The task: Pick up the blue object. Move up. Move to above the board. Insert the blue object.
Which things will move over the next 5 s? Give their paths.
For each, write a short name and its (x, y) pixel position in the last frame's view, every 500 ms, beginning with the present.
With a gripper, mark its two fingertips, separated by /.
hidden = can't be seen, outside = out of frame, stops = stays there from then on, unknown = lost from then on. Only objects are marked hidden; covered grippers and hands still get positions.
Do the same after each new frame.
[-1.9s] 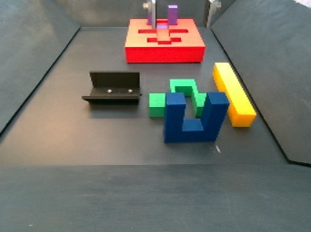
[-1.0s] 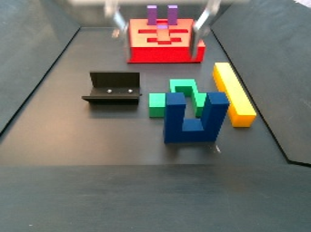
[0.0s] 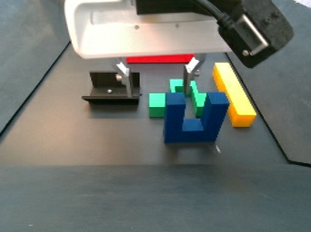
blue U-shaped block: (194, 118) (194, 118) (194, 118) (193, 118) (188, 117) (187, 117) (183, 113) (187, 102) hidden hidden hidden
gripper: (131, 92)/(182, 90) (138, 96)/(187, 94) (140, 107)/(187, 104) (141, 114)/(186, 111) (152, 112)/(173, 111) (153, 113)/(173, 112) (150, 109)/(170, 108) (152, 100)/(173, 99) (153, 37)/(181, 36) outside outside

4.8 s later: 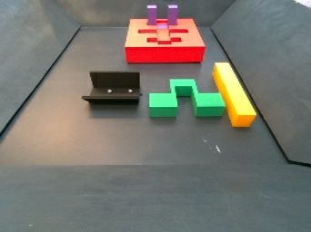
blue U-shaped block: hidden hidden hidden hidden hidden hidden (161, 5) (163, 15) (165, 20) (164, 22) (162, 22)
gripper: outside outside outside outside outside outside outside (142, 8)/(155, 9) (145, 15)/(158, 16) (144, 17)/(157, 17) (140, 17)/(153, 17)

